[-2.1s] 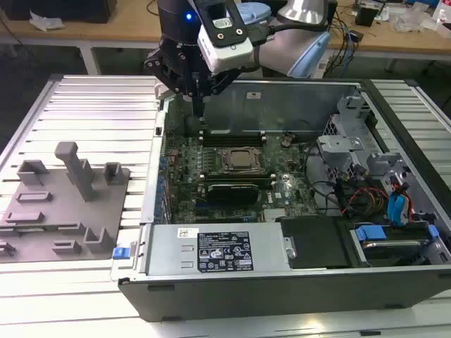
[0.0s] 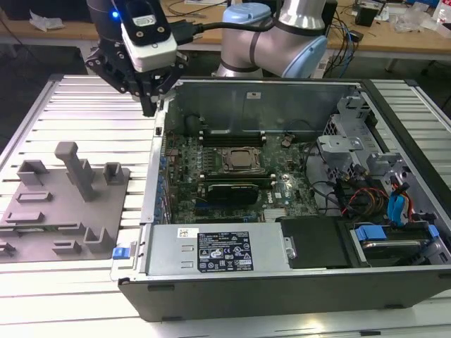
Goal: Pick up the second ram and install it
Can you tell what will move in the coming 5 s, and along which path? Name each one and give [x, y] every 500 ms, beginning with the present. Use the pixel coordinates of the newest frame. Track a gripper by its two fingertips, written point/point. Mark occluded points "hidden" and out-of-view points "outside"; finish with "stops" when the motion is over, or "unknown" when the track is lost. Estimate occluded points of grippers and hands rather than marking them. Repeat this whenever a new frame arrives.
gripper: [147, 115]/[151, 115] [132, 115]/[138, 115] [120, 115]/[126, 115] [106, 115]/[112, 115] [93, 115]/[99, 115] [80, 115]/[86, 115] [70, 115]/[76, 115] [59, 115]/[65, 115] [47, 115]/[53, 115] [33, 115]/[39, 115] [20, 116]/[25, 116]

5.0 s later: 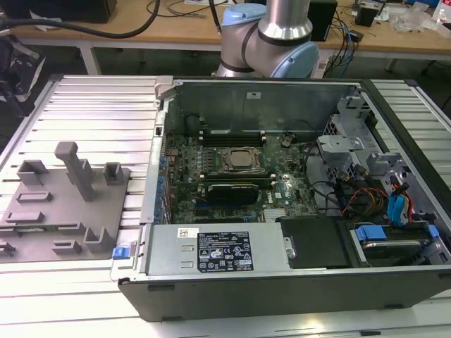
gripper: [20, 116]/[25, 116] [16, 119]/[21, 119] [13, 123]/[18, 123] [11, 128]/[16, 128] [8, 132]/[14, 132] [6, 135]/[12, 135] [4, 138]/[10, 138] [3, 141]/[9, 141] stops

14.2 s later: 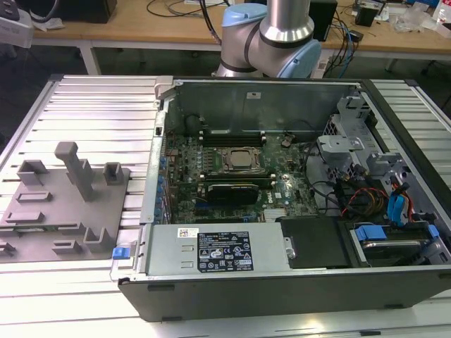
gripper: [3, 146]/[6, 142] [2, 150]/[7, 142] [2, 153]/[9, 142] [2, 156]/[11, 142] [3, 159]/[13, 144] [5, 162]/[15, 147] [8, 165]/[17, 150] [10, 168]/[19, 153] [12, 171]/[21, 155] [13, 173]/[23, 157] [15, 176]/[24, 160]

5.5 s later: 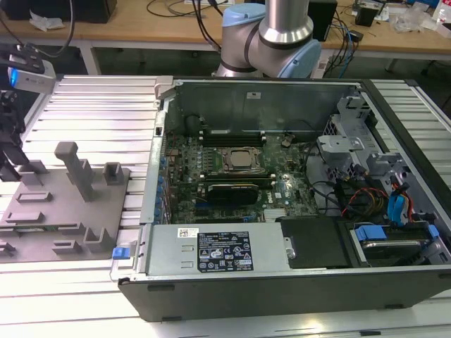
gripper: [17, 178]/[26, 162] [19, 181]/[28, 165] [22, 184]/[31, 167] [23, 187]/[32, 171] [24, 193]/[33, 176] [25, 199]/[34, 182] [27, 203]/[36, 187] [30, 207]/[38, 190] [33, 210]/[41, 194] [36, 214]/[43, 198] [39, 217]/[46, 201]

